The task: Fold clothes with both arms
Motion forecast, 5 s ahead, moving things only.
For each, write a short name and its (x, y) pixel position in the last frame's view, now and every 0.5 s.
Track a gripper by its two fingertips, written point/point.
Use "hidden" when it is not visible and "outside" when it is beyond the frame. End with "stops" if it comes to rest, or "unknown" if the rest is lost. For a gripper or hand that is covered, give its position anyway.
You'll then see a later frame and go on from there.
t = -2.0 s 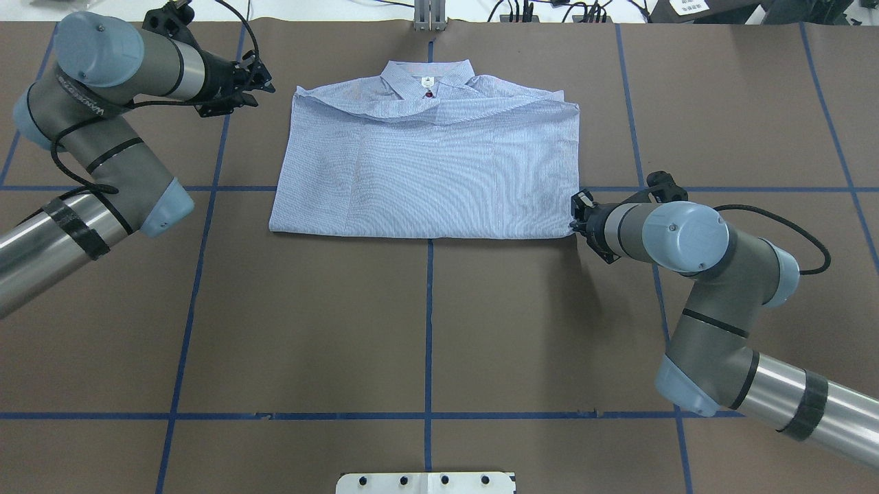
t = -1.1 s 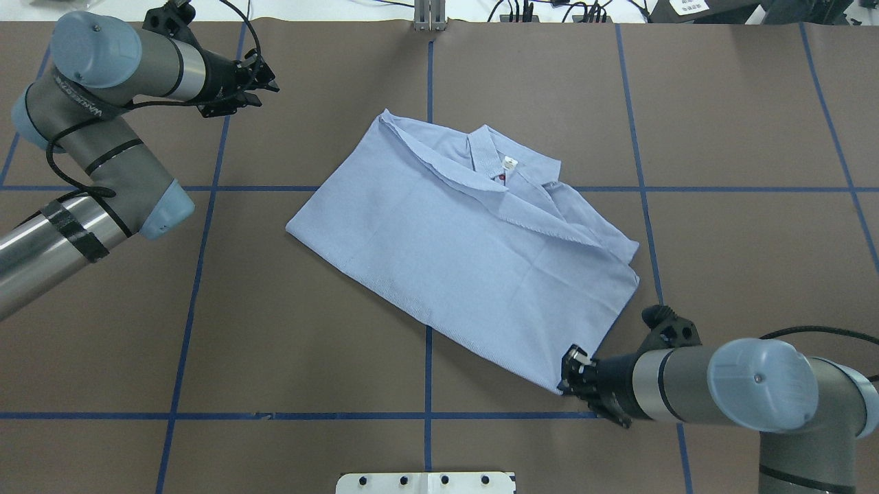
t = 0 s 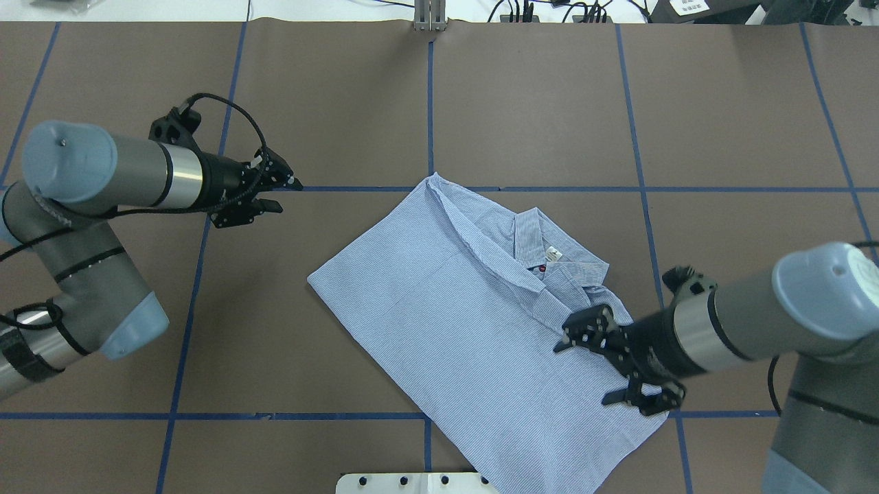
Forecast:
robot's left gripper: (282, 203)/(300, 183) (310, 278)/(330, 258) (315, 294)/(335, 273) (318, 294)/(336, 275) (321, 291)/(334, 278) (326, 282)/(326, 282) (323, 288)/(330, 281) (315, 298)/(334, 278) (317, 299)/(336, 280) (321, 298)/(334, 285) (326, 288)/(326, 288)
robot's right gripper: (558, 358)/(601, 404) (575, 222)/(610, 267) (580, 205)/(614, 246) (581, 207)/(614, 247) (573, 204)/(606, 245) stops

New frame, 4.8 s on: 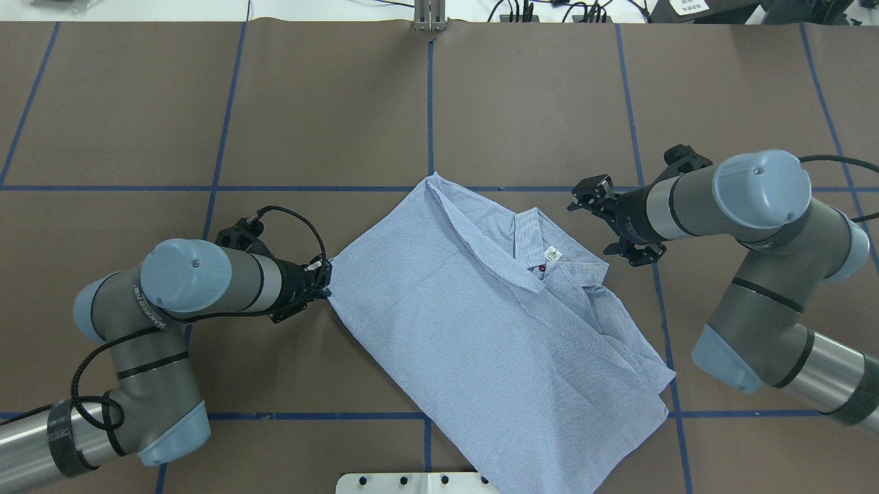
light blue striped shirt: (496, 336) (478, 316) (446, 284) (425, 255) stops
robot's left gripper: (327, 291)/(327, 291) (324, 255)/(324, 255) (328, 146)/(328, 146) (346, 110)/(346, 109) (300, 116)/(330, 100) (240, 129)/(278, 114) (218, 129)/(257, 117) (216, 130)/(255, 117) (216, 130)/(255, 117) (218, 128)/(257, 114) (212, 132)/(252, 119)
robot's right gripper: (572, 208)/(605, 248) (572, 208)/(605, 247) (572, 207)/(605, 247) (563, 209)/(596, 249) (511, 240)/(550, 273) (470, 274)/(520, 289) (455, 305)/(507, 298) (471, 321)/(519, 305) (526, 304)/(573, 284) (536, 293)/(587, 278) (483, 296)/(533, 313)

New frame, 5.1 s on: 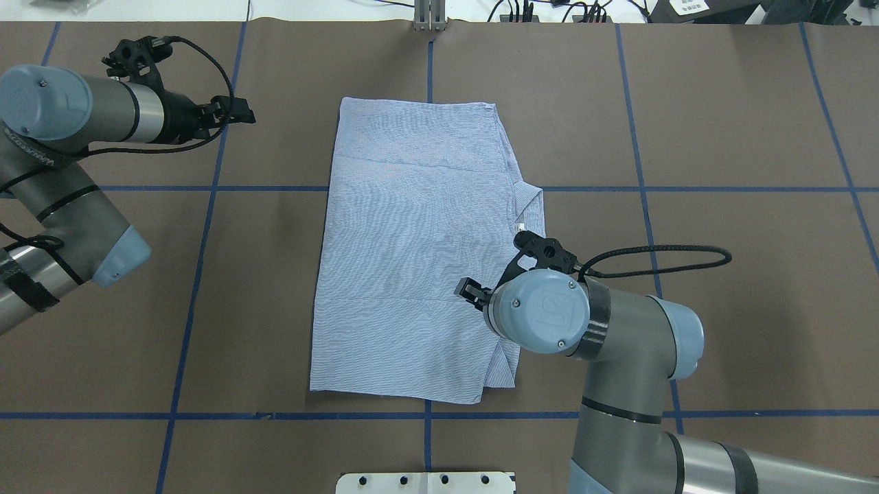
robot's left gripper: (211, 133)/(253, 118) (209, 136)/(250, 120) (211, 139)/(250, 121) (212, 140)/(251, 121) (212, 140)/(251, 121) (212, 140)/(252, 121) (230, 164)/(267, 139) (269, 282)/(302, 249) (288, 353)/(317, 314) (300, 396)/(326, 355) (306, 400)/(332, 359)
robot's right gripper: (475, 299)/(522, 325) (468, 320)/(499, 365) (474, 342)/(499, 389) (475, 350)/(500, 395) (478, 357)/(497, 390) (485, 373)/(486, 375) stops

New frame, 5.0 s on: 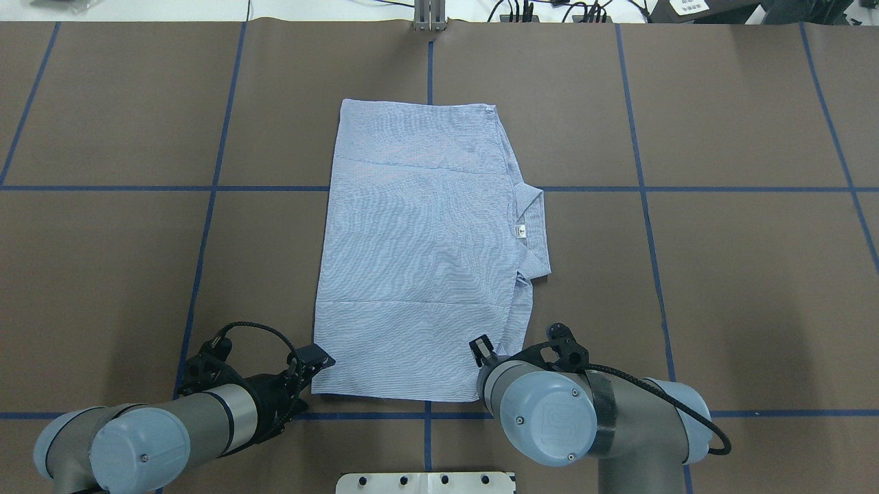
light blue striped shirt: (422, 251) (423, 254) (425, 258) (426, 265) (425, 240) (426, 211) (427, 199) stops
robot's left gripper: (306, 400)/(332, 359) (315, 386)/(330, 360) (325, 373)/(325, 373) (334, 385)/(334, 385) (329, 327)/(330, 327) (317, 215)/(318, 215) (321, 165)/(321, 165) (315, 140)/(316, 139) (277, 116)/(300, 93) (236, 117)/(274, 94) (159, 116)/(201, 114)
robot's right gripper: (487, 371)/(488, 372) (489, 370)/(490, 372) (490, 370)/(491, 372) (495, 371)/(496, 373) (499, 300)/(500, 302) (492, 176)/(492, 178) (474, 130)/(475, 132) (469, 117)/(473, 126) (476, 69)/(502, 106) (512, 62)/(547, 96) (615, 76)/(658, 97)

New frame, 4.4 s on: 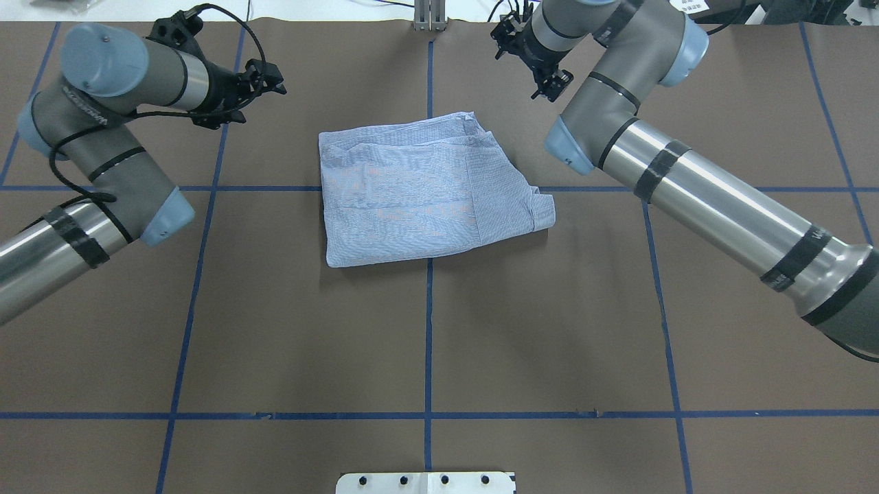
robot's left gripper: (245, 116)/(282, 90) (173, 118)/(216, 112) (58, 97)/(101, 110) outside outside outside outside outside outside outside outside
robot's right gripper: (502, 60)/(535, 95) (595, 77)/(636, 100) (719, 66)/(767, 77) (844, 77)/outside outside outside outside outside outside outside outside

